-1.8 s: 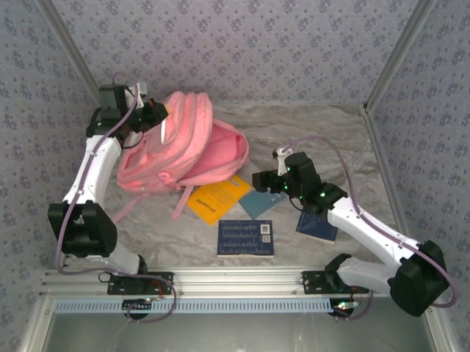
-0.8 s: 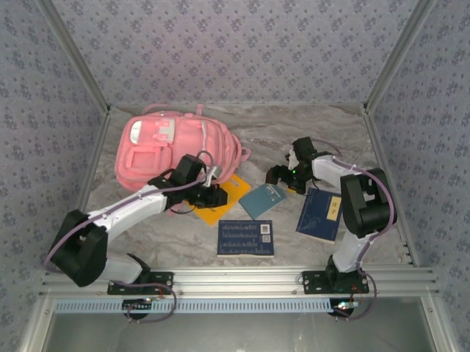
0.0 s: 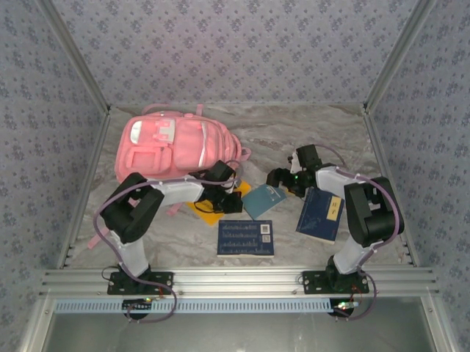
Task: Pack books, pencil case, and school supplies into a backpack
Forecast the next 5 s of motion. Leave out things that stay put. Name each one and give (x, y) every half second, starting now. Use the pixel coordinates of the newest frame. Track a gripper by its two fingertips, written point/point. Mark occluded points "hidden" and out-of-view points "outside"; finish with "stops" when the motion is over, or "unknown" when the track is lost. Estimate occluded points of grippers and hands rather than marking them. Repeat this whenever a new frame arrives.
small teal notebook: (263, 199) (266, 202) (266, 203) (266, 191) (265, 179) (257, 168) (256, 164) (254, 164) (254, 163) (253, 162) (267, 163)
robot's left gripper: (245, 212)/(245, 212) (248, 212)/(248, 212) (247, 212)/(247, 212) (243, 205)/(244, 205) (226, 193)/(237, 185) (242, 177)/(247, 168) (245, 165)/(246, 162) (242, 162)/(243, 160) (242, 163)/(243, 161) (240, 163)/(241, 161) (213, 159)/(221, 153)
robot's right gripper: (268, 183)/(285, 190) (267, 190)/(283, 196) (265, 194)/(273, 200) (273, 194)/(275, 195) (270, 174)/(272, 175) (263, 167)/(264, 168) (261, 163)/(263, 171) (262, 166)/(267, 180) (259, 155)/(255, 166) (258, 158)/(257, 160) (275, 158)/(275, 160)

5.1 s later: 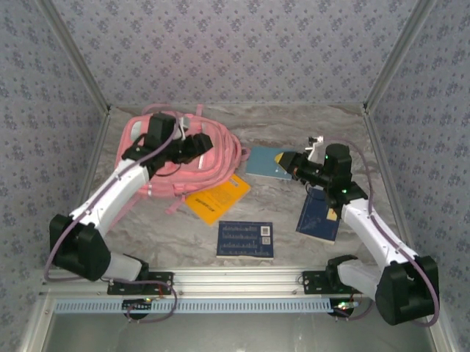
pink backpack: (178, 154) (178, 154) (178, 154) (191, 152) (204, 150) (217, 151) (219, 154) (217, 152) (210, 148) (203, 142) (200, 150)
small teal notebook: (270, 163) (278, 180) (276, 182) (277, 176) (277, 170) (275, 162) (262, 155) hidden hidden hidden hidden
robot's left gripper: (206, 151)/(214, 144) (199, 148)/(207, 144) (209, 145)/(212, 144) (214, 147)/(214, 147) (211, 129)/(211, 129) (205, 116)/(205, 116) (211, 119)/(211, 119) (212, 118)/(212, 118) (201, 112)/(201, 112) (183, 107)/(183, 107) (200, 122)/(206, 118)
robot's right gripper: (277, 157)/(278, 159) (280, 175)/(283, 176) (278, 177)/(280, 178) (275, 181)/(278, 182) (282, 171)/(284, 172) (279, 156)/(280, 157) (262, 149)/(263, 150) (221, 139)/(223, 140) (204, 137)/(219, 146) (239, 135)/(256, 139) (264, 185)/(285, 187)

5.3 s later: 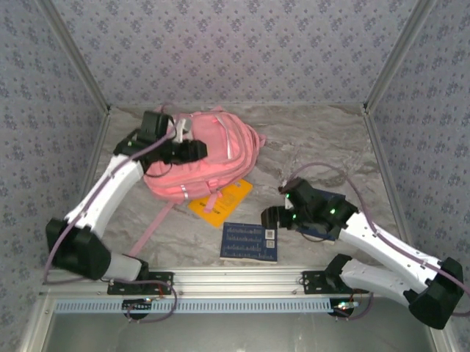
navy blue book: (249, 243) (249, 243) (253, 233) (256, 226) (256, 226) (256, 227) (257, 227) (261, 223) (262, 208) (256, 196) (256, 193)
robot's left gripper: (201, 154)/(210, 152) (204, 196)/(214, 194) (214, 199)/(224, 199) (231, 212)/(242, 213) (237, 215)/(247, 215) (245, 217)/(252, 217) (247, 217)/(250, 217) (242, 214)/(249, 215) (224, 197)/(237, 196) (241, 197)/(247, 193) (246, 191)/(247, 190)
robot's right gripper: (264, 220)/(283, 219) (246, 261)/(253, 257) (256, 254)/(261, 252) (276, 218)/(287, 219) (272, 228)/(284, 236) (271, 224)/(280, 231) (270, 219)/(277, 224) (274, 216)/(275, 217) (271, 196)/(272, 197) (268, 186)/(268, 186) (269, 176)/(276, 182)

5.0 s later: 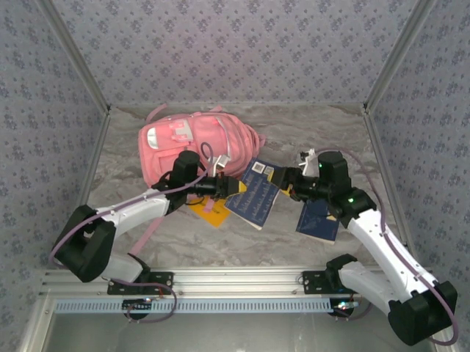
navy blue book: (256, 193) (247, 171) (251, 173) (249, 181) (244, 181) (242, 181) (253, 191) (257, 190) (266, 191) (280, 194) (285, 195)
robot's left gripper: (247, 191)/(247, 190) (236, 173)/(236, 173) (242, 174)/(243, 174) (236, 183)/(237, 185) (232, 189)/(233, 191) (231, 185)/(232, 188) (246, 202)/(246, 204) (248, 203)/(249, 205) (226, 181)/(235, 199) (202, 138)/(218, 138) (222, 136)/(230, 130)
robot's right gripper: (269, 177)/(276, 182) (278, 170)/(294, 180) (266, 170)/(282, 177) (274, 159)/(282, 173) (271, 163)/(275, 180) (266, 170)/(271, 186) (257, 174)/(262, 184) (264, 183)/(265, 184) (278, 181)/(279, 182) (289, 187)/(291, 187) (295, 187)/(297, 188)

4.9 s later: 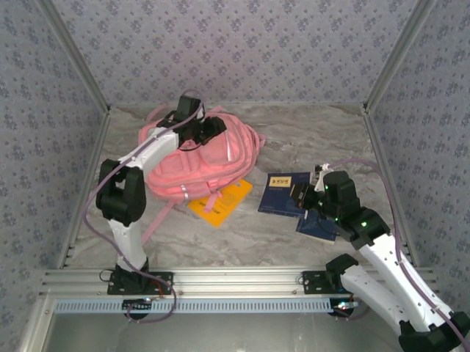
pink backpack: (198, 155) (198, 155) (198, 155) (200, 154) (211, 156) (219, 172) (219, 170) (217, 168) (214, 165) (206, 160) (188, 152)
navy blue book: (284, 194) (289, 196) (288, 193) (291, 189) (296, 178) (278, 175) (252, 170) (236, 163) hidden hidden hidden
yellow book: (220, 197) (220, 197) (220, 197) (220, 197) (221, 198) (226, 204) stops
robot's left gripper: (219, 134)/(227, 128) (230, 133)/(235, 128) (232, 138)/(236, 135) (233, 131)/(233, 131) (217, 123)/(217, 123) (216, 140)/(216, 140) (217, 136)/(217, 136) (214, 136)/(214, 136) (213, 133)/(213, 133) (199, 123)/(199, 123) (175, 117)/(175, 117)
robot's right gripper: (294, 188)/(296, 188) (297, 190)/(299, 191) (297, 186)/(299, 187) (299, 184)/(301, 185) (309, 171)/(311, 172) (287, 169)/(288, 170) (261, 166)/(262, 167) (242, 155)/(243, 155) (214, 146)/(218, 149) (206, 140)/(225, 147) (252, 152)/(275, 154)

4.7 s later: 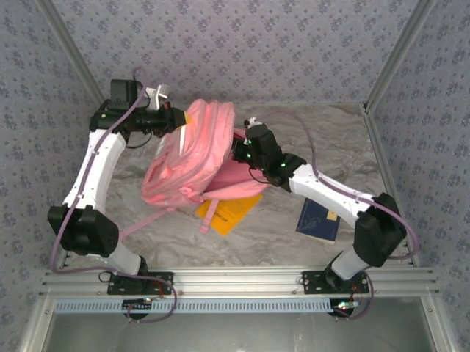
pink backpack: (203, 158) (178, 149) (170, 157) stops
yellow book: (228, 205) (228, 205) (228, 205) (228, 205) (233, 206) (235, 207) (236, 206) (243, 207) (243, 199) (243, 191) (242, 183)
robot's left gripper: (191, 120)/(191, 120) (165, 115)/(165, 115) (184, 146)/(193, 141) (207, 187)/(219, 184) (218, 199)/(230, 197) (221, 200)/(230, 198) (221, 200)/(228, 199) (230, 204)/(235, 204) (214, 191)/(226, 187) (231, 185)/(238, 178) (236, 180)/(237, 178)
robot's right gripper: (219, 141)/(241, 144) (262, 164)/(285, 167) (253, 186)/(270, 194) (249, 196)/(264, 205) (243, 201)/(258, 209) (245, 203)/(257, 210) (246, 201)/(255, 206) (247, 200)/(248, 201) (255, 185)/(256, 186) (248, 178)/(249, 178) (254, 174)/(260, 179)

